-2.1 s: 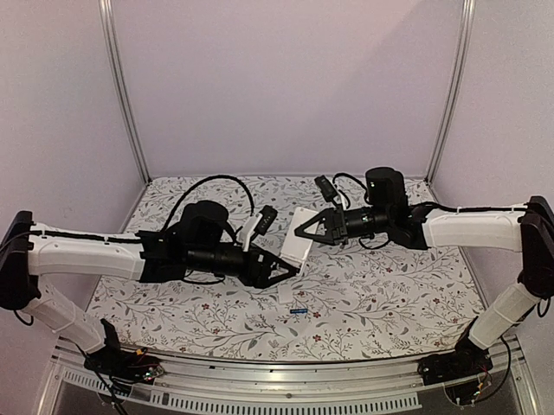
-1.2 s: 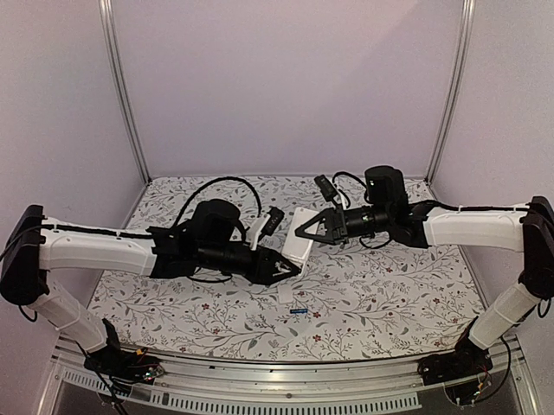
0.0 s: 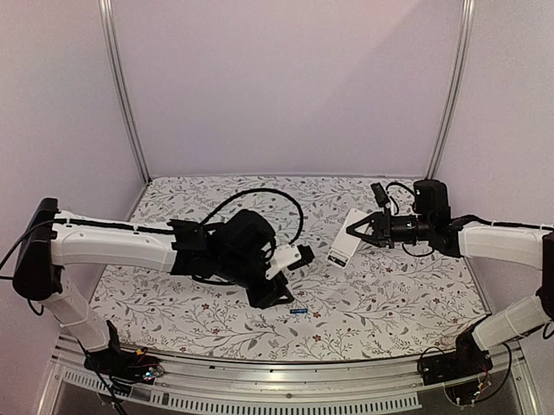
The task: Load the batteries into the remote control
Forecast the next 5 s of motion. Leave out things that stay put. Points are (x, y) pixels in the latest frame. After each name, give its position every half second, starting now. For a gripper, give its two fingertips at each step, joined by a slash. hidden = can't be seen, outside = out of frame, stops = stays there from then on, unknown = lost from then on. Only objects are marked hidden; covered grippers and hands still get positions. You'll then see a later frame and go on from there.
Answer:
white remote control: (348, 238) (357, 246) (360, 247) (350, 255) (327, 262) (308, 266) (304, 269) hidden hidden hidden hidden
blue battery: (337, 261) (345, 269) (349, 271) (339, 277) hidden hidden hidden hidden hidden hidden hidden
blue battery: (299, 311) (299, 311) (299, 312) (296, 291) hidden hidden hidden hidden hidden hidden hidden
robot's left gripper: (286, 284)/(292, 300) (298, 301)/(299, 313) (298, 310)/(298, 317) (296, 308)/(296, 311) (288, 273)/(288, 276) (289, 284)/(289, 287) (288, 282)/(288, 285) (289, 284)/(288, 289) (291, 289)/(290, 294) stops
robot's right gripper: (348, 230)/(349, 232) (358, 239)/(359, 241) (360, 240)/(362, 242) (358, 242)/(359, 244) (327, 254)/(327, 256) (304, 258)/(305, 261) (300, 260)/(301, 263) stops

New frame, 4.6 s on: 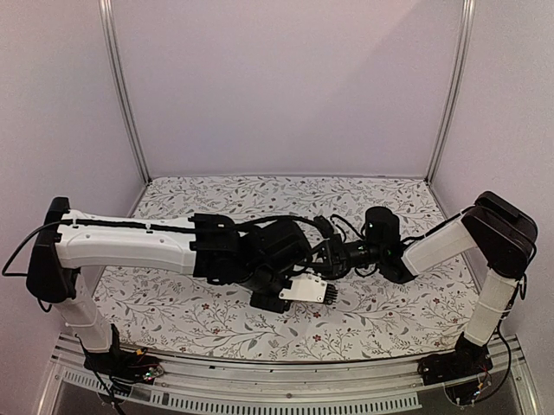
white remote control: hidden hidden hidden (305, 259) (301, 243) (295, 244) (291, 246) (290, 248) (289, 249) (287, 241) (285, 235)
blue battery: hidden hidden hidden (294, 282) (292, 268) (286, 269) (281, 271) (281, 274) (281, 275) (281, 267) (282, 260)
blue battery: hidden hidden hidden (296, 278) (294, 263) (288, 265) (283, 266) (283, 270) (283, 271) (282, 261) (282, 255)
robot's left gripper: (294, 293)/(293, 296) (293, 289)/(292, 292) (294, 283)/(291, 294) (289, 234)/(296, 269) (260, 226)/(271, 232) (281, 243)/(287, 242) (289, 248)/(293, 246) (291, 251)/(293, 249) (290, 254)/(291, 253) (286, 242)/(288, 240) (285, 236)/(287, 234)
robot's right gripper: (297, 263)/(297, 265) (297, 262)/(297, 265) (297, 262)/(297, 264) (303, 251)/(303, 254) (303, 235)/(302, 237) (295, 235)/(294, 237) (289, 237)/(289, 239) (289, 237)/(289, 239) (294, 230)/(295, 238) (300, 230)/(305, 243) (282, 248)/(291, 257)

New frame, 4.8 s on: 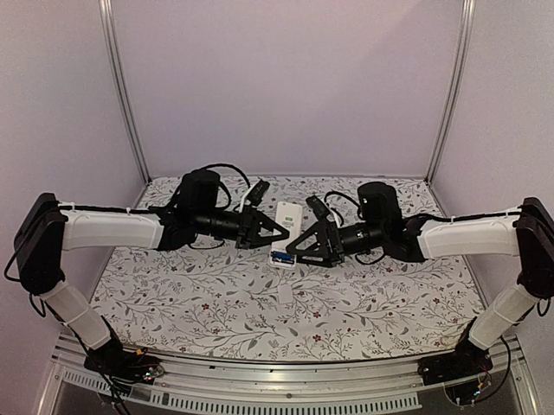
white remote control: (286, 235) (285, 235) (284, 235) (282, 235) (281, 236) (280, 235) (278, 232) (277, 229) stops
blue battery: (282, 260) (282, 260) (281, 260) (281, 260) (279, 260) (278, 260) (277, 257) (276, 254) stops
blue battery: (282, 255) (282, 256) (281, 256) (281, 256) (279, 256) (278, 256) (277, 252) (276, 250) stops
robot's left gripper: (286, 236)/(287, 235) (284, 235)/(286, 233) (283, 237)/(285, 235) (282, 236)/(284, 234) (280, 237)/(282, 235) (280, 237)/(281, 235) (278, 235)/(279, 233) (277, 230)/(278, 229) (279, 229)/(280, 227) (276, 226)/(276, 225) (276, 230)/(279, 232)
robot's right gripper: (288, 250)/(296, 260) (274, 251)/(285, 259) (272, 252)/(283, 260) (270, 254)/(280, 260) (271, 256)/(279, 262) (268, 253)/(277, 260) (271, 254)/(276, 257) (272, 251)/(276, 254) (278, 249)/(281, 251) (289, 248)/(294, 254) (302, 215)/(314, 226)

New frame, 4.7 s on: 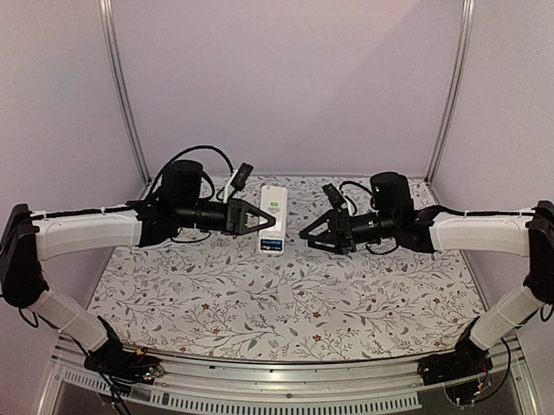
white remote control: (272, 220) (279, 229) (285, 238) (291, 245) (294, 247) (295, 249) (308, 255) (326, 262) (324, 265) (329, 276) (330, 278)
blue battery: (271, 247) (275, 254) (279, 260) (284, 265) (287, 269) (283, 277) (294, 279) (311, 278) stops
blue battery: (271, 243) (276, 250) (281, 256) (285, 262) (288, 265) (286, 272) (297, 274) (313, 275) stops
robot's left gripper: (273, 223)/(274, 222) (277, 235)/(281, 236) (286, 237)/(290, 239) (289, 242)/(292, 244) (294, 244)/(297, 245) (296, 250)/(297, 252) (273, 229)/(288, 235) (254, 231)/(279, 245) (253, 237)/(279, 253) (256, 244)/(279, 263) (276, 261)/(290, 284)
robot's right gripper: (301, 235)/(309, 244) (297, 209)/(312, 219) (288, 220)/(307, 226) (287, 221)/(301, 225) (291, 225)/(301, 229) (304, 229)/(306, 229) (322, 226)/(324, 227) (335, 247)/(338, 249) (334, 255)/(342, 261) (337, 268)/(352, 277) (345, 276)/(363, 286)

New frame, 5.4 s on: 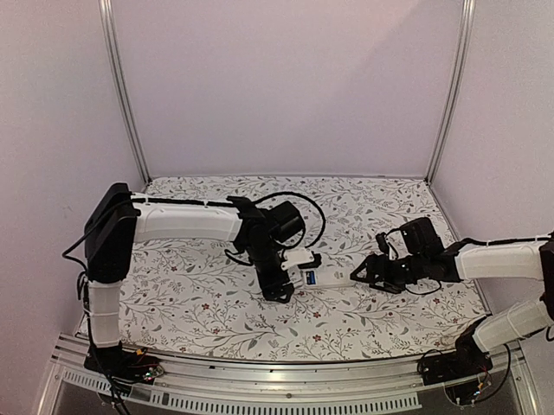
white battery cover: (286, 294) hidden hidden (276, 222) (271, 212) (275, 202) (279, 204) (286, 204) (306, 198) (312, 225) (308, 256)
robot's left gripper: (280, 278)/(287, 303) (285, 286)/(288, 307) (283, 283)/(288, 298) (275, 221)/(287, 220) (269, 214)/(275, 201) (274, 206)/(277, 191) (279, 209)/(282, 195) (282, 211)/(284, 197) (270, 215)/(281, 195) (268, 224)/(286, 254) (291, 238)/(292, 284)
robot's right gripper: (352, 276)/(370, 284) (354, 269)/(373, 276) (354, 266)/(373, 272) (344, 239)/(362, 236) (298, 225)/(318, 216) (275, 220)/(293, 211) (277, 211)/(290, 206) (280, 207)/(282, 206) (301, 200)/(301, 199) (315, 230)/(315, 230) (313, 255)/(313, 255)

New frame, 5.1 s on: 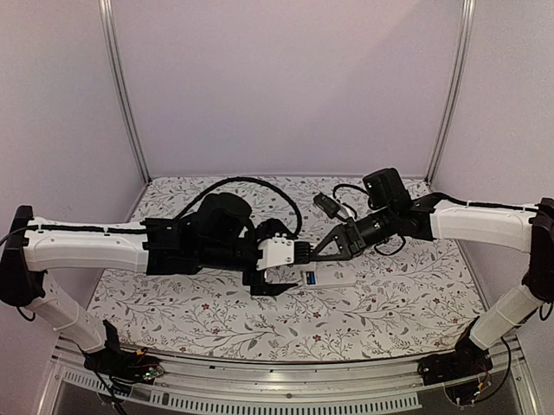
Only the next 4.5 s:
white remote control: (330, 278) (330, 278) (330, 278) (330, 278) (329, 278) (320, 280) (296, 289) (288, 291) stops
white battery cover: (307, 262) (303, 271) (301, 273) (298, 273) (290, 276) (278, 280) (270, 291) (267, 294) (267, 295) (265, 301)
robot's left gripper: (296, 240)/(296, 285) (305, 248)/(302, 282) (303, 255)/(300, 282) (296, 259)/(296, 283) (286, 262)/(289, 285) (270, 273)/(275, 293) (262, 287)/(270, 304) (254, 284)/(262, 302) (258, 285)/(262, 304) (260, 285)/(264, 304)
robot's right gripper: (311, 258)/(311, 258) (307, 267)/(307, 267) (308, 268)/(308, 268) (324, 245)/(333, 251) (351, 276)/(366, 277) (333, 271)/(343, 271) (304, 281)/(312, 279) (302, 278)/(316, 275) (325, 211)/(350, 206) (323, 214)/(337, 224)

